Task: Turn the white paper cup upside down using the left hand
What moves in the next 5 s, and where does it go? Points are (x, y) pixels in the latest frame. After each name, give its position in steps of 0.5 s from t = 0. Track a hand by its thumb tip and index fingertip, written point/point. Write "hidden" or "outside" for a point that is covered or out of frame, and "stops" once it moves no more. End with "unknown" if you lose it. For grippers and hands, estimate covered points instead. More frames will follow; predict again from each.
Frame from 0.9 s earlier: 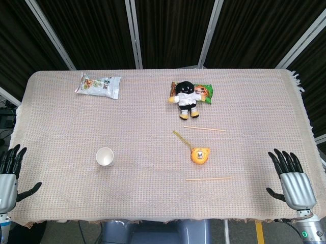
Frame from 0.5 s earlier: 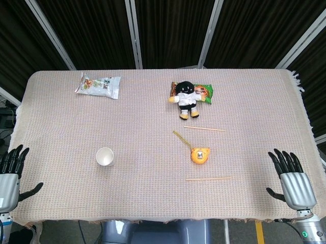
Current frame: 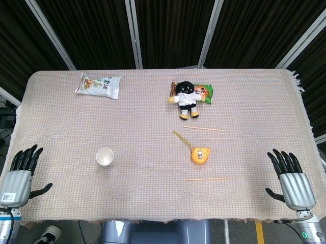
white paper cup: (105, 157) (105, 157) (105, 157) (107, 157) (116, 155) (119, 155) (113, 157) (110, 157) (111, 155) (120, 155) (123, 158)
left robot hand: (51, 184)/(42, 148) (72, 173)/(70, 137) (89, 169)/(90, 140) (103, 163)/(105, 146) (113, 160)/(115, 145) (114, 162)/(117, 147) (108, 165)/(109, 142) (108, 165)/(110, 142) (115, 163)/(117, 146) (124, 162)/(125, 147) (128, 165)/(130, 150)

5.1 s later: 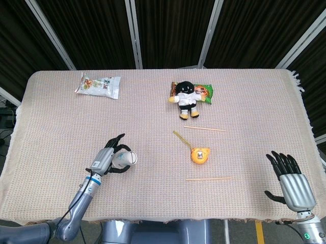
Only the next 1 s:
white paper cup: (124, 159) (118, 160) (116, 160)
left robot hand: (129, 166)/(130, 150) (119, 170)/(119, 146) (94, 169)/(92, 140)

